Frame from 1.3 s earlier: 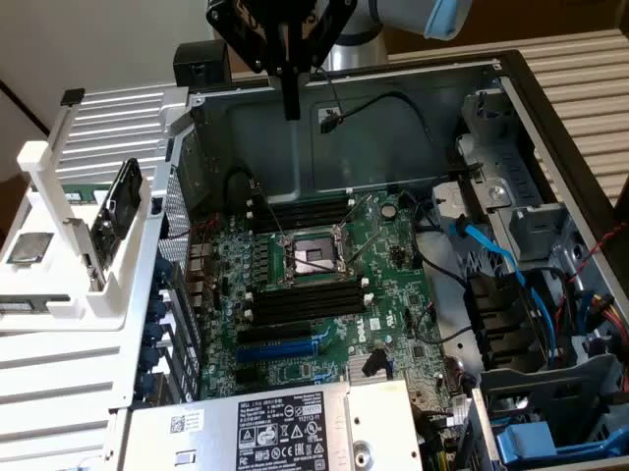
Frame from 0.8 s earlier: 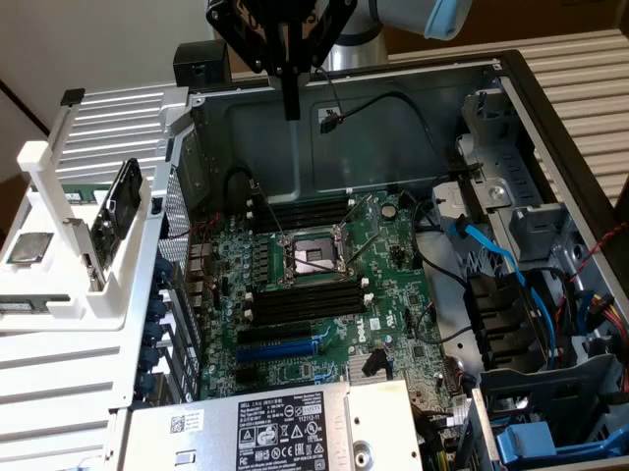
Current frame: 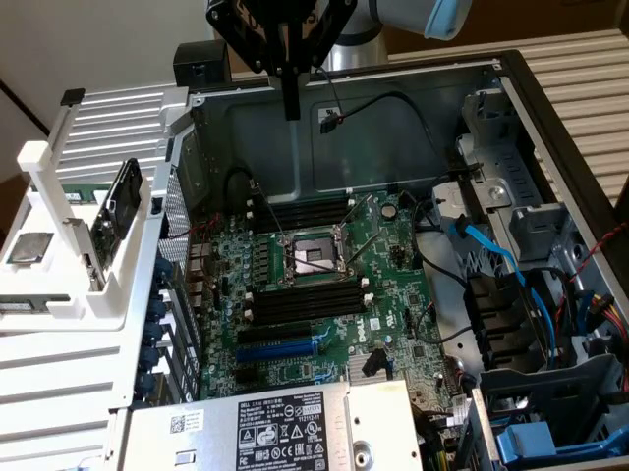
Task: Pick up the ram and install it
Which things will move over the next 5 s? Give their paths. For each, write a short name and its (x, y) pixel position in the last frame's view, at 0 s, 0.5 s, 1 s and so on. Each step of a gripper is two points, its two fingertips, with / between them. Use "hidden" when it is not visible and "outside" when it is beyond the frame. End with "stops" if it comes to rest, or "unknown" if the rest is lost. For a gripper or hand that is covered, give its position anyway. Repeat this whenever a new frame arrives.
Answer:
black robot gripper: (293, 120)/(293, 116) (272, 122)/(273, 119) (252, 125)/(252, 121) (231, 128)/(232, 124) (204, 131)/(206, 127) (176, 134)/(178, 129) (147, 136)/(150, 132) (119, 140)/(122, 135) (93, 143)/(97, 137) (74, 143)/(78, 137) (54, 144)/(59, 138)

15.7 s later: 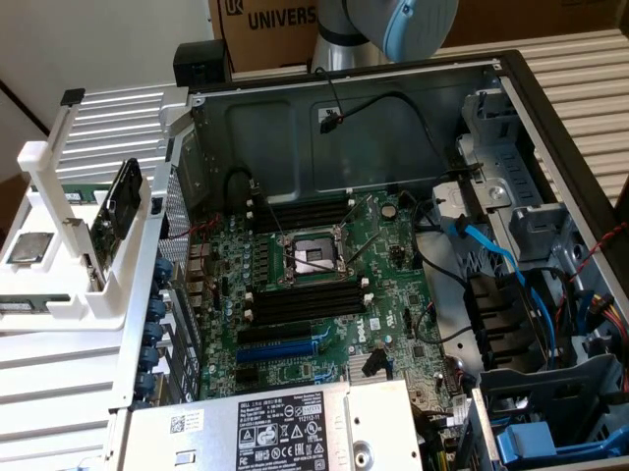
black robot gripper: outside outside outside outside outside outside outside outside (0, 224)/(10, 208) (2, 227)/(13, 207) (8, 237)/(20, 216)

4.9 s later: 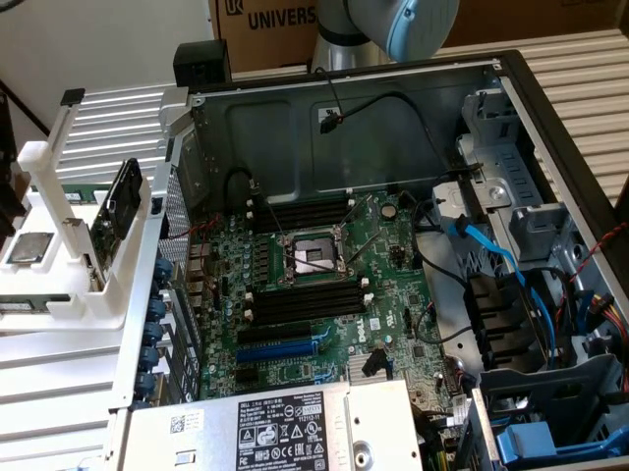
black robot gripper: (8, 235)/(20, 215) (11, 243)/(22, 223) (14, 252)/(25, 232) (16, 262)/(27, 242) (19, 272)/(30, 252) (21, 283)/(32, 262) (21, 286)/(32, 266) (21, 288)/(31, 267) (22, 288)/(31, 268) (23, 292)/(32, 271) (24, 295)/(32, 274)

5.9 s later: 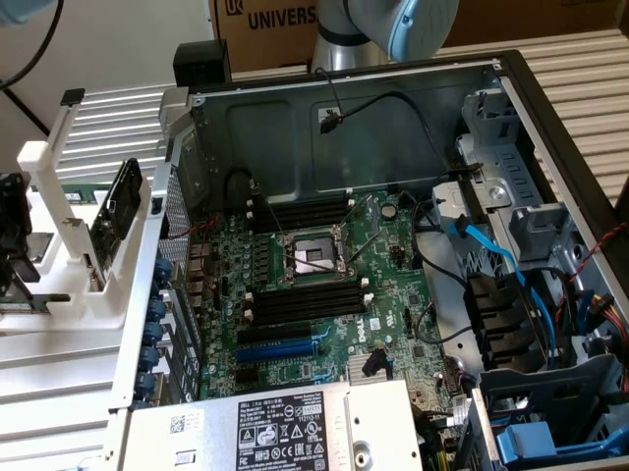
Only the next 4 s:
black robot gripper: (26, 302)/(33, 281) (28, 306)/(35, 284) (30, 310)/(38, 289) (32, 313)/(40, 292) (33, 313)/(40, 293) (36, 309)/(40, 298) stops

